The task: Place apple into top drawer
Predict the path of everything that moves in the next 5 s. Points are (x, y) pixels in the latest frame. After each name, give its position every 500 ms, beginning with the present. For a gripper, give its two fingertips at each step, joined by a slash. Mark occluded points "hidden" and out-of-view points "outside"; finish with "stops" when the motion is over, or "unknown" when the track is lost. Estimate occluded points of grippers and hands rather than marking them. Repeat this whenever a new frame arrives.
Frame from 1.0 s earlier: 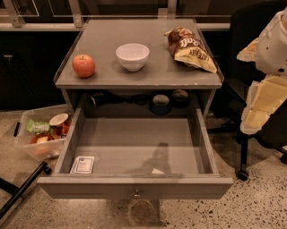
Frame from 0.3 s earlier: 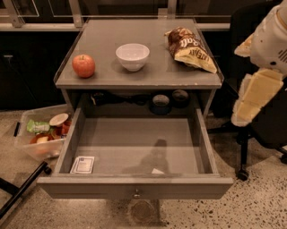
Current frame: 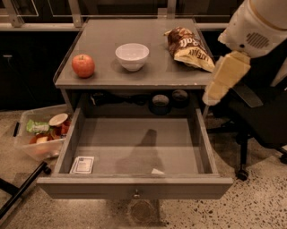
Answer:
robot gripper: (209, 102)/(219, 39) (179, 84)/(199, 31) (158, 80)/(183, 30) (140, 83)/(168, 34) (123, 86)/(153, 38) (88, 90)/(120, 45) (87, 84)/(117, 42) (75, 81)/(104, 43) (57, 74)/(84, 41) (51, 75)/(76, 45) (50, 77)/(72, 48)

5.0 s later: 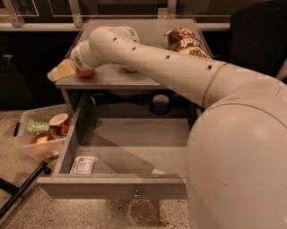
red apple: (83, 66) (72, 67) (68, 65) (72, 63) (79, 66) (90, 77) (107, 98) (114, 119) (118, 133) (120, 134) (122, 136)
robot gripper: (50, 77)/(72, 48) (53, 76)/(70, 53) (58, 73)/(65, 58) (63, 71)/(70, 56) (69, 76)/(77, 60) (80, 88)/(87, 71) (98, 110)/(104, 93) (106, 130)/(112, 113) (111, 144)/(117, 128) (111, 145)/(123, 127) (111, 147)/(129, 126)

